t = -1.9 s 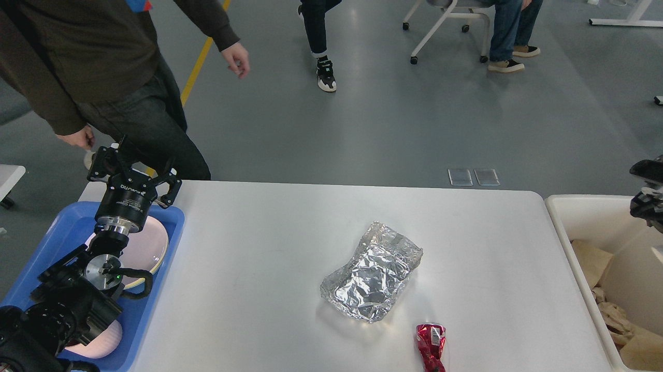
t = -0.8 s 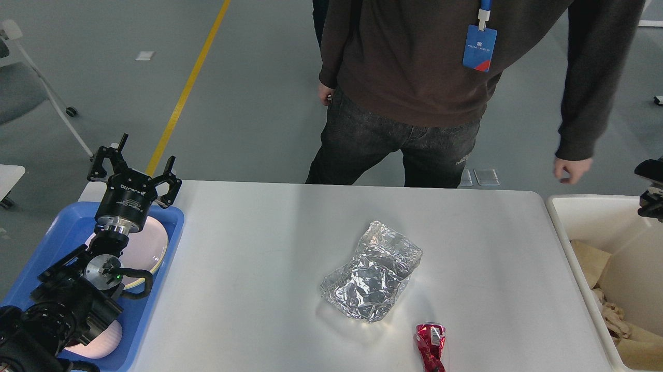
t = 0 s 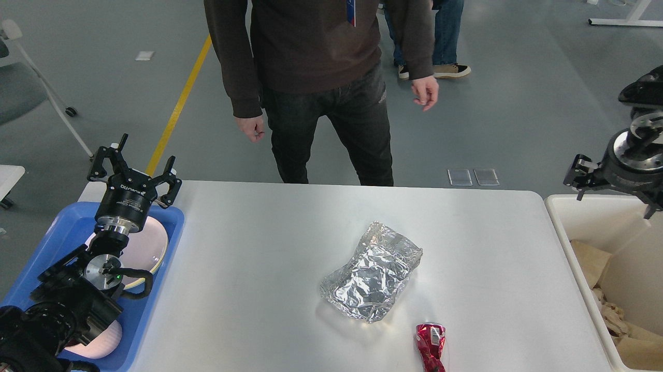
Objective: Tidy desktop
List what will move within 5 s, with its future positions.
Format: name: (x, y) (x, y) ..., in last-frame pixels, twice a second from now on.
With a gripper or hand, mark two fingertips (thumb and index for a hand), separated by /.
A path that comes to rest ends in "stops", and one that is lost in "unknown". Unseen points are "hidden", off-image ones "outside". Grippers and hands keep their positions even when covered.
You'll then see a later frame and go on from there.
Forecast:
hand on the left: (262, 130)/(256, 142) (279, 119)/(274, 126) (276, 80)/(271, 86) (261, 51)/(255, 56) (167, 98)/(163, 107) (154, 102)/(151, 111) (185, 75)/(181, 83) (218, 39)/(213, 45) (267, 35)/(265, 48) (247, 46)/(241, 66) (312, 19)/(304, 33)
hand on the right: (416, 101)/(425, 110) (342, 39)/(349, 45) outside outside (230, 32)/(237, 39) (198, 29)/(204, 36) outside outside outside outside outside
robot's right gripper: (586, 197)/(647, 215) (511, 158)/(574, 156) (452, 190)/(513, 194) (380, 207)/(432, 220) (434, 220)/(486, 217) (439, 263)/(490, 263) (421, 237)/(466, 253) (403, 252)/(446, 264) (401, 244)/(442, 254) (398, 273)/(440, 281) (390, 277)/(430, 287)

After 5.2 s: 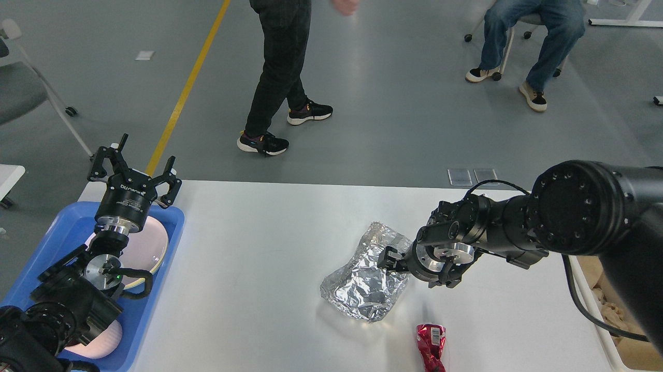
crumpled foil tray: (373, 273) (373, 273) (372, 280) (367, 290) (361, 273) (425, 195) (511, 159) (610, 158) (655, 211) (657, 256) (656, 286)
hand on the right: outside outside outside outside outside outside outside outside (486, 51)/(494, 56) (341, 74)/(349, 81) (276, 56)/(283, 63)
robot's right gripper: (388, 274)/(426, 284) (394, 283)/(418, 289) (399, 293)/(408, 296) (396, 304)/(396, 304) (393, 284)/(393, 284) (461, 211)/(461, 211) (545, 179)/(545, 179) outside outside outside outside

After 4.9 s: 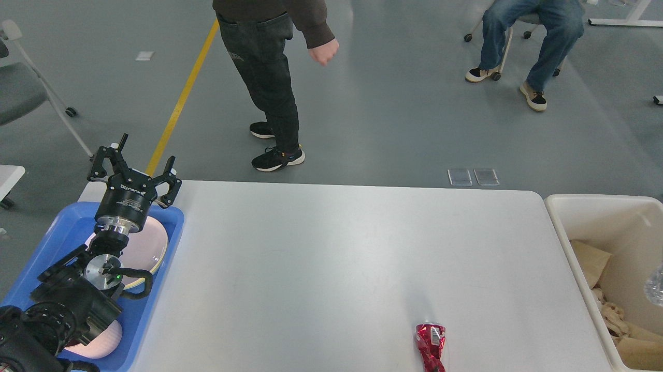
crumpled foil tray: (656, 286) (656, 285) (634, 303) (629, 308) stops
hand on the right: (315, 59)/(322, 65) (131, 48)/(135, 55) (159, 38)/(167, 43) (140, 51)/(147, 55) outside (19, 63)/(26, 66) (14, 62)/(21, 65) stops
robot's right gripper: outside outside outside outside (559, 150)/(610, 172) (425, 104)/(474, 121) (453, 152)/(504, 166) (463, 121)/(513, 136) (460, 148)/(509, 162) (481, 168)/(531, 181) (485, 202)/(537, 213)

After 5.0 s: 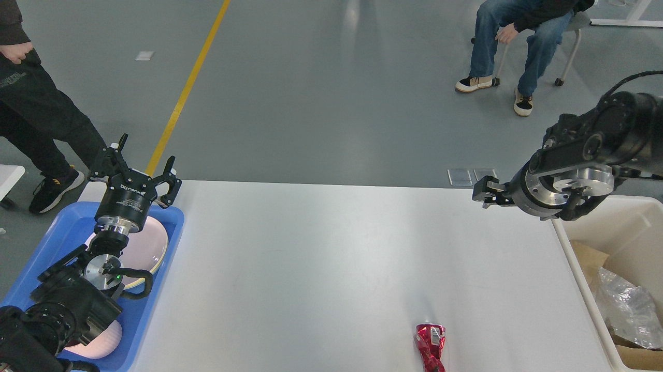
crushed red can: (431, 348) (431, 348) (431, 348) (431, 348) (431, 348) (431, 348) (431, 348) (431, 348) (432, 349) (433, 349) (445, 329)
robot's right gripper: (484, 206)/(536, 216) (466, 259)/(516, 270) (462, 320)/(513, 329) (452, 338)/(502, 344) (418, 337)/(465, 339) (397, 339)/(441, 343) (404, 354)/(446, 357) (407, 358)/(449, 361) (418, 363)/(444, 365) (427, 370)/(432, 370) (427, 363)/(427, 363)

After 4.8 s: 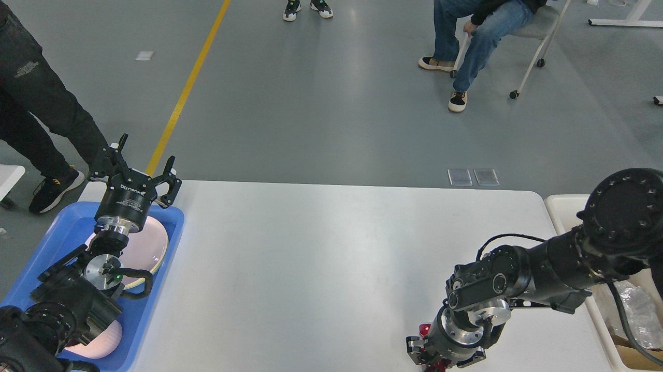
crushed red can: (433, 349) (461, 299) (489, 248) (541, 191) hidden hidden hidden (658, 299) (638, 305) (616, 313) (612, 317)
robot's right gripper: (428, 371)/(428, 371) (440, 331)/(440, 331) (482, 250)/(482, 250) (510, 199)/(510, 199) (640, 172)/(640, 172) outside outside (648, 273)/(655, 274) (634, 276)/(658, 280) (625, 276)/outside (642, 201)/outside

